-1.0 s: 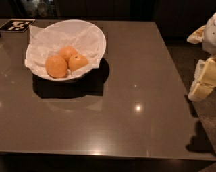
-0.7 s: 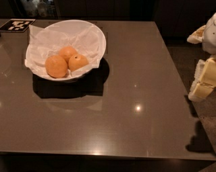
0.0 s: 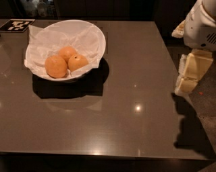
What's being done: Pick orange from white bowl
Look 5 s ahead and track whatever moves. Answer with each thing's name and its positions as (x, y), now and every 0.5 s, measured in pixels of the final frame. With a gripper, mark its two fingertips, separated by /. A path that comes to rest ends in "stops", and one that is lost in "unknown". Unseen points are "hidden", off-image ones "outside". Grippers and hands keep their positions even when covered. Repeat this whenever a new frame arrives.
robot gripper: (179, 93)/(173, 35) (160, 88)/(157, 32) (140, 83)/(140, 30) (122, 79)/(124, 28) (104, 77)/(108, 28) (95, 74)/(100, 27) (85, 69)/(92, 29) (75, 63)/(84, 33) (64, 58)/(76, 36) (66, 62)/(78, 43) (67, 66)/(80, 48)

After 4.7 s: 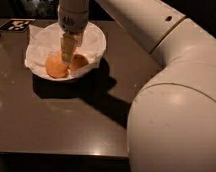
orange: (78, 63) (78, 63) (78, 63) (78, 63) (79, 63) (80, 62) (81, 61) (83, 57) (87, 49) (92, 43) (99, 41)
robot gripper: (66, 63)/(79, 46) (68, 67)/(80, 50) (70, 69)/(82, 53) (71, 71)/(83, 56) (71, 75)/(83, 59) (72, 72)/(84, 57) (73, 70)/(85, 55) (76, 65)/(87, 51) (81, 55)/(91, 43) (86, 52)/(96, 38) (93, 51)/(103, 37)

